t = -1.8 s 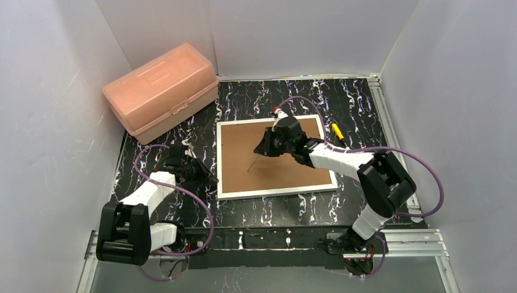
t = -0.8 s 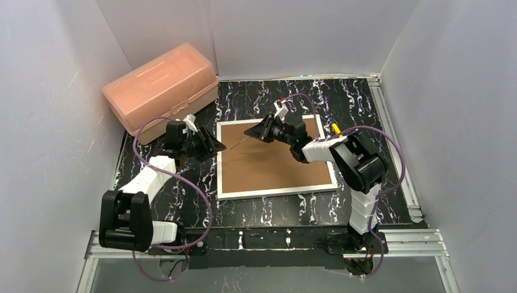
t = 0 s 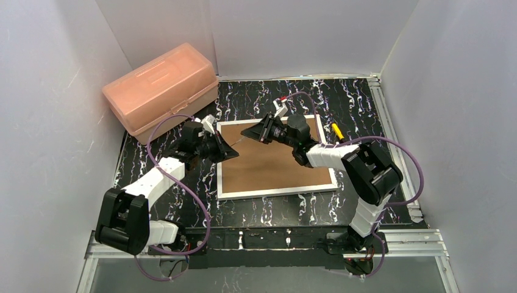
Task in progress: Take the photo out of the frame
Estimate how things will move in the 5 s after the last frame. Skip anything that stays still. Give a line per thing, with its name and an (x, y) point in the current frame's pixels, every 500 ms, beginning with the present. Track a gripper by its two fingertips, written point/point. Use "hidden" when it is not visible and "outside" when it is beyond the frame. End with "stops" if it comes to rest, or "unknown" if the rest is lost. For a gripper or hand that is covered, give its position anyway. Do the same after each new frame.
thin dark screwdriver: (246, 137) (246, 143) (245, 148) (244, 152) (246, 148) (248, 144) (246, 142) (244, 142) stops
robot's left gripper: (239, 154)/(239, 154) (235, 154)/(235, 154) (233, 154)/(233, 154) (231, 156)/(231, 156) (217, 148)/(217, 147) (213, 148)/(217, 144) (215, 148)/(217, 146) stops
robot's right gripper: (242, 132)/(243, 132) (244, 140)/(245, 140) (242, 144)/(243, 145) (241, 151)/(242, 151) (249, 143)/(250, 144) (246, 140)/(248, 141) (244, 140)/(245, 140) (242, 139)/(243, 139) stops

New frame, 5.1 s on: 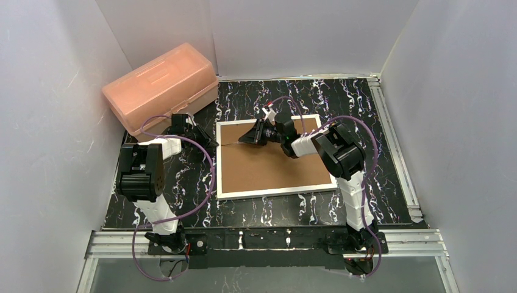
thin dark screwdriver: (242, 142) (241, 141) (240, 141) (237, 138) (230, 134) (225, 133) (221, 135) (220, 140) (229, 146) (267, 142) (289, 148)
robot's left gripper: (218, 145)/(218, 144) (217, 144)/(218, 144) (218, 144)/(218, 144) (217, 143)/(217, 143) (215, 143)/(216, 142) (215, 144)/(216, 143) (216, 147)/(217, 147) (216, 150)/(216, 149) (213, 158)/(213, 158) (211, 152)/(213, 150) (225, 140)/(234, 138)
robot's right gripper: (239, 139)/(240, 140) (239, 139)/(240, 139) (238, 138)/(239, 139) (236, 137)/(237, 137) (229, 131)/(230, 131) (220, 129)/(222, 129) (216, 133)/(218, 132) (214, 136)/(216, 135) (224, 142)/(226, 141) (264, 136)/(266, 135) (287, 142)/(289, 142)

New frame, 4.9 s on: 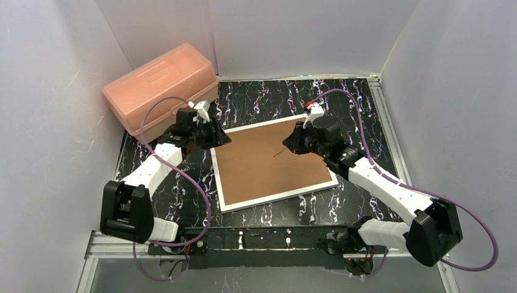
white picture frame with brown backing: (269, 161) (269, 161) (269, 161) (269, 161) (268, 164) (266, 170) (262, 173) (262, 168) (262, 164) stops
thin dark screwdriver: (287, 147) (307, 150) (311, 154) (320, 170) (327, 180) (328, 179) (322, 173) (314, 154) (308, 136) stops
robot's left gripper: (223, 143)/(230, 140) (234, 123)/(250, 129) (247, 122)/(255, 129) (248, 128)/(253, 131) (245, 130)/(249, 132) (236, 140)/(240, 140) (224, 153)/(237, 152) (221, 160)/(236, 154) (220, 177)/(234, 169) (215, 179)/(232, 169) (205, 179)/(222, 168)
robot's right gripper: (283, 140)/(286, 140) (305, 143)/(307, 143) (309, 147)/(311, 147) (314, 164)/(317, 164) (330, 173)/(333, 174) (336, 173)/(339, 174) (326, 167)/(329, 168) (317, 151)/(320, 151) (307, 128)/(309, 129) (308, 122)/(311, 122) (303, 120)/(306, 120)

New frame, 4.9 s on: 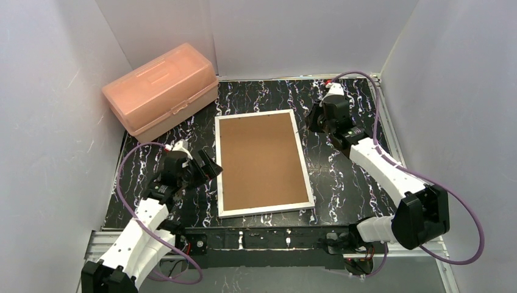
thin dark screwdriver: (309, 132) (290, 141) (262, 165) (250, 175) (246, 180) (245, 183) stops
robot's left gripper: (205, 179)/(221, 168) (208, 182)/(224, 172) (214, 189)/(227, 180) (221, 188)/(226, 184) (216, 190)/(221, 187) (219, 191)/(221, 190) (224, 190)/(225, 190) stops
robot's right gripper: (306, 119)/(309, 119) (287, 135)/(289, 135) (256, 162)/(258, 162) (248, 169)/(249, 169) (242, 177)/(244, 176) (241, 176)/(243, 176) (246, 177)/(248, 176) stops

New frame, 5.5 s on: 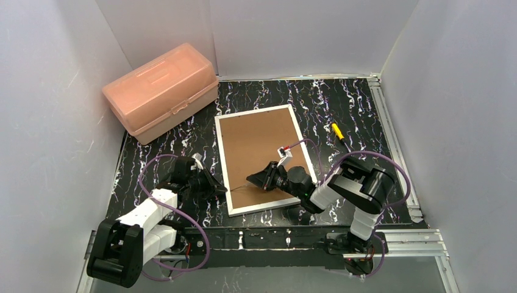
white picture frame with brown backing: (265, 160) (265, 160) (265, 160) (265, 160) (265, 160) (265, 160) (265, 160) (265, 160) (267, 159) (273, 158) (280, 160)
thin dark screwdriver: (250, 184) (248, 182) (242, 178) (234, 179) (231, 181) (250, 179) (273, 165) (272, 158) (270, 151) (266, 143) (262, 133)
robot's left gripper: (227, 191)/(227, 190) (227, 191)/(227, 190) (227, 191)/(227, 190) (227, 191)/(227, 190) (227, 191)/(227, 190) (225, 191)/(226, 191) (219, 185)/(226, 180) (219, 168)/(230, 161) (224, 157)/(228, 154) (231, 151)/(233, 150) (238, 155)/(241, 153)
robot's right gripper: (248, 178)/(249, 178) (246, 177)/(247, 177) (238, 171)/(240, 171) (229, 173)/(232, 172) (223, 176)/(226, 174) (244, 174)/(246, 173) (270, 158)/(273, 158) (269, 151)/(271, 151) (269, 147)/(272, 147) (260, 136)/(262, 135) (261, 131)/(263, 131)

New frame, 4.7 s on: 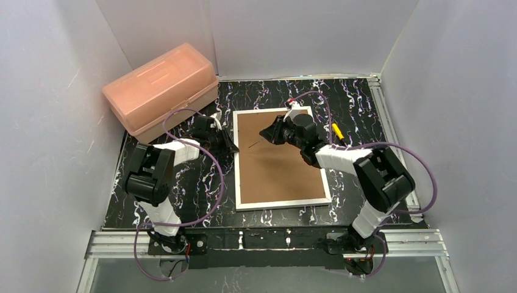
thin dark screwdriver: (264, 138) (259, 129) (258, 128) (258, 127) (258, 127) (258, 127) (258, 127) (257, 127) (256, 126) (254, 124) (253, 122)
robot's left gripper: (236, 152)/(238, 151) (235, 161)/(241, 158) (229, 143)/(233, 141) (232, 137)/(234, 135) (234, 136)/(236, 134) stops
robot's right gripper: (261, 132)/(263, 132) (258, 123)/(260, 123) (260, 121)/(261, 121) (256, 121)/(258, 121) (255, 120)/(257, 120) (255, 120)/(257, 120) (255, 120)/(257, 120) (255, 120)/(256, 120) (254, 119)/(256, 119) (254, 117)/(255, 118) (246, 112)/(248, 112)

